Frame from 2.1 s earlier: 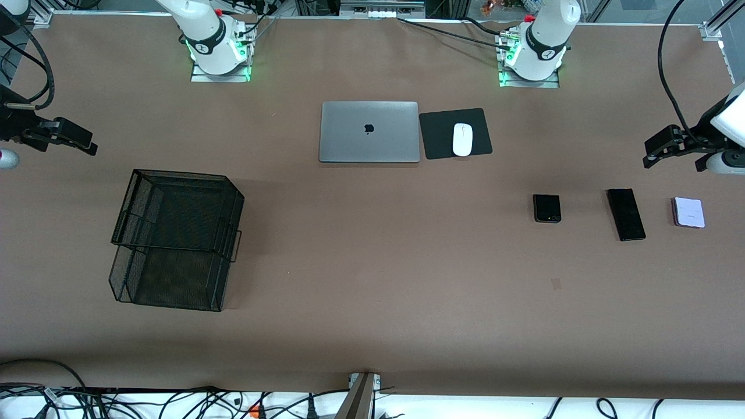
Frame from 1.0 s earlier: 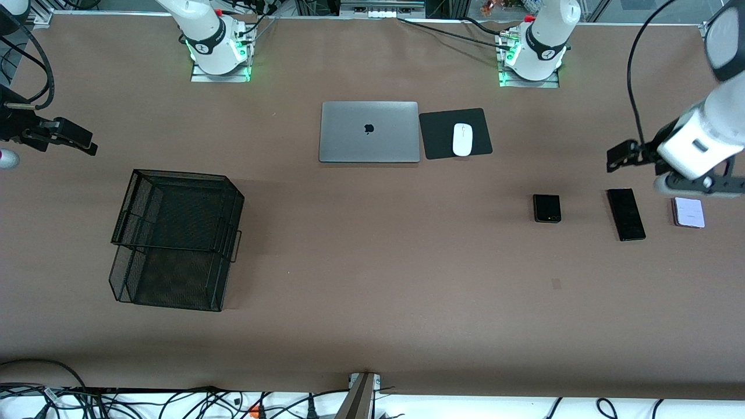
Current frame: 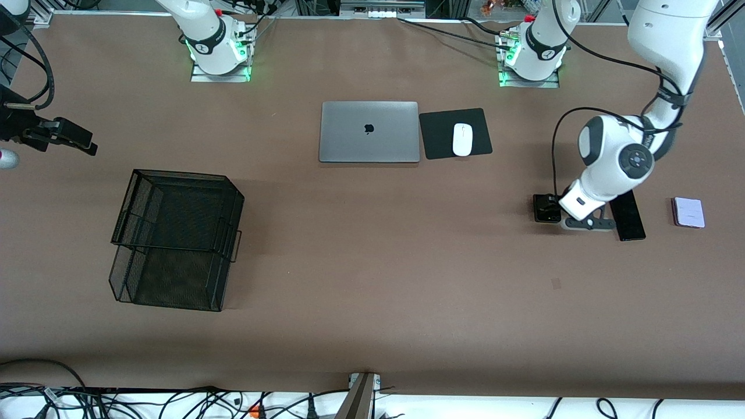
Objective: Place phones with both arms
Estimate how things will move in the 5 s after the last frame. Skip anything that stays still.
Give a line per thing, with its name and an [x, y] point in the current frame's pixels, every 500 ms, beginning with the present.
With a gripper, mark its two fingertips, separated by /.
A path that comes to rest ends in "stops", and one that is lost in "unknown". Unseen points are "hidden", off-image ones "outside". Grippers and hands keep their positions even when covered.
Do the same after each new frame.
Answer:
small black folded phone: [547, 208] [547, 208] [547, 208] [540, 214] hidden hidden [363, 200] stops
robot's left gripper: [542, 211]/[572, 213] [535, 207]/[564, 209] [532, 205]/[558, 207] [519, 212]/[544, 217] [415, 203]/[442, 209] [350, 193]/[376, 196] [422, 198]/[456, 197] [575, 224]/[612, 217] [612, 220]/[647, 218] [617, 225]/[649, 225] [614, 218]/[644, 217]
robot's right gripper: [48, 148]/[93, 152] [48, 148]/[93, 152] [48, 148]/[93, 152] [48, 148]/[93, 152] [48, 148]/[93, 152] [48, 148]/[93, 152] [81, 156]/[125, 159] [253, 170]/[291, 179] [346, 190]/[375, 201] [347, 200]/[374, 212] [352, 201]/[376, 210]

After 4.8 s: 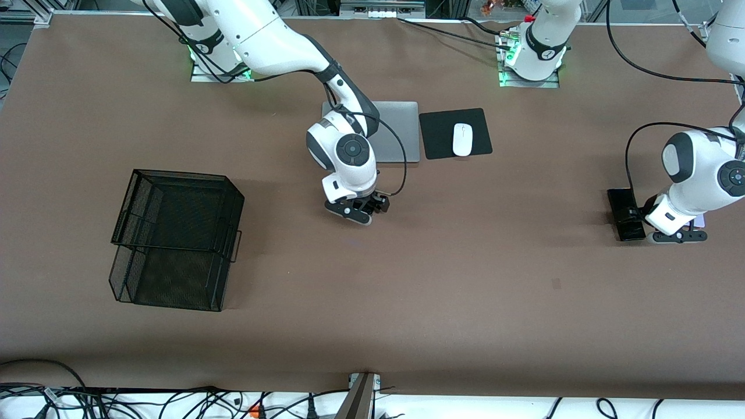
small black folded phone: [363, 200] [363, 200] hidden hidden [138, 200] [147, 208] [149, 208] stops
long black smartphone: [626, 214] [626, 214] [625, 214] [611, 208] [504, 205] [395, 220] [386, 216] [378, 211] [370, 207] stops
robot's left gripper: [619, 221]/[650, 220] [614, 218]/[638, 217] [613, 217]/[637, 216] [601, 211]/[627, 213] [488, 206]/[515, 212] [385, 222]/[408, 226] [357, 205]/[386, 207] [431, 208]/[464, 205] [556, 215]/[592, 205] [646, 203]/[685, 204] [685, 209]/[720, 218]
robot's right gripper: [350, 200]/[376, 211] [353, 202]/[376, 211] [297, 190]/[326, 198] [175, 190]/[208, 193] [123, 199]/[153, 201] [133, 205]/[161, 208] [117, 212]/[152, 214] [121, 211]/[160, 212] [253, 198]/[288, 205] [342, 187]/[372, 195] [356, 194]/[384, 203]

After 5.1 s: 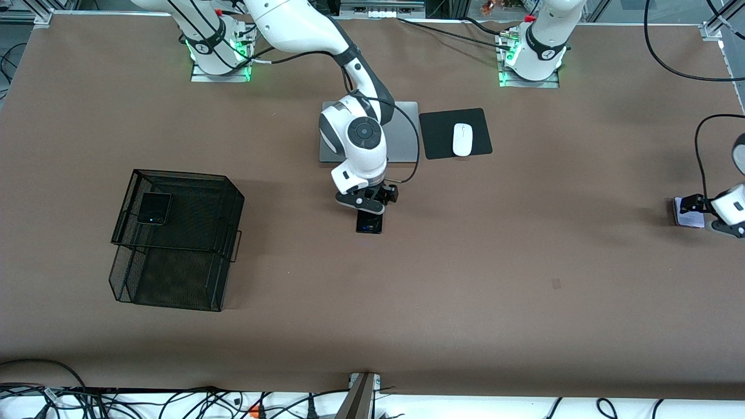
long black smartphone: [370, 207] [370, 208] hidden hidden hidden hidden [186, 209] [187, 213] [192, 214] [197, 215] [198, 215]
lavender folded phone: [688, 212] [686, 212] [637, 217] [586, 222] [528, 225] [431, 222] [369, 219] [362, 216] stops
robot's left gripper: [684, 211]/[719, 220] [668, 207]/[699, 214] [665, 207]/[692, 215] [645, 209]/[673, 222] [508, 221]/[535, 229] [402, 217]/[428, 220] [350, 215]/[374, 214] [383, 222]/[413, 218] [488, 215]/[526, 213] [581, 197]/[627, 202] [652, 172]/[701, 173]
robot's right gripper: [356, 195]/[384, 203] [359, 199]/[382, 206] [356, 199]/[381, 206] [317, 190]/[345, 197] [260, 199]/[291, 205] [178, 190]/[211, 195] [161, 204]/[192, 209] [164, 211]/[194, 216] [181, 206]/[209, 212] [180, 206]/[214, 212] [198, 200]/[236, 207]

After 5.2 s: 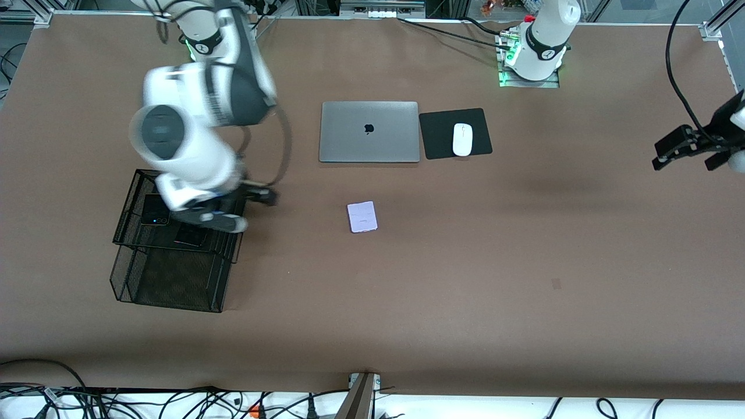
lavender folded phone: [362, 216] [362, 216] [362, 216] [362, 216] [362, 216] [341, 216] [270, 229] [199, 254] [179, 270] [163, 284] [172, 286]
robot's left gripper: [656, 166]/[704, 166] [637, 157]/[685, 158] stops
robot's right gripper: [230, 194]/[267, 203] [332, 196]/[364, 207] [344, 210]/[375, 212] [347, 217]/[376, 213] [348, 219]/[376, 214] [339, 216]/[366, 213] [254, 218]/[287, 221] [143, 244]/[177, 248] [139, 269]/[171, 270] [151, 277]/[180, 277] [148, 275]/[182, 276]

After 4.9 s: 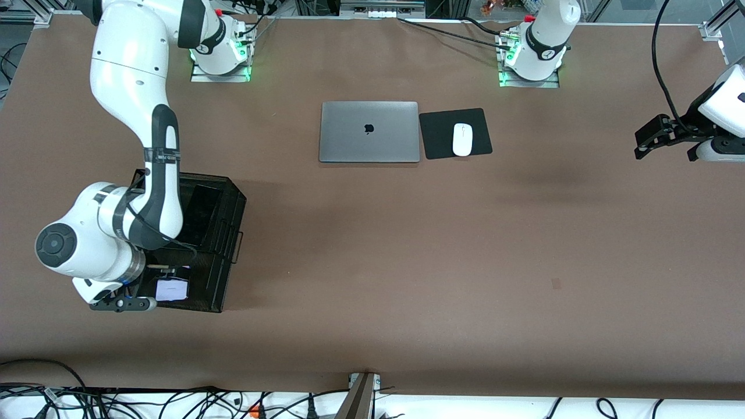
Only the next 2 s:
robot's right gripper: [150, 277]/[183, 277] [115, 250]/[152, 251] [97, 215]/[140, 214] [91, 190]/[135, 190] [60, 159]/[105, 160]

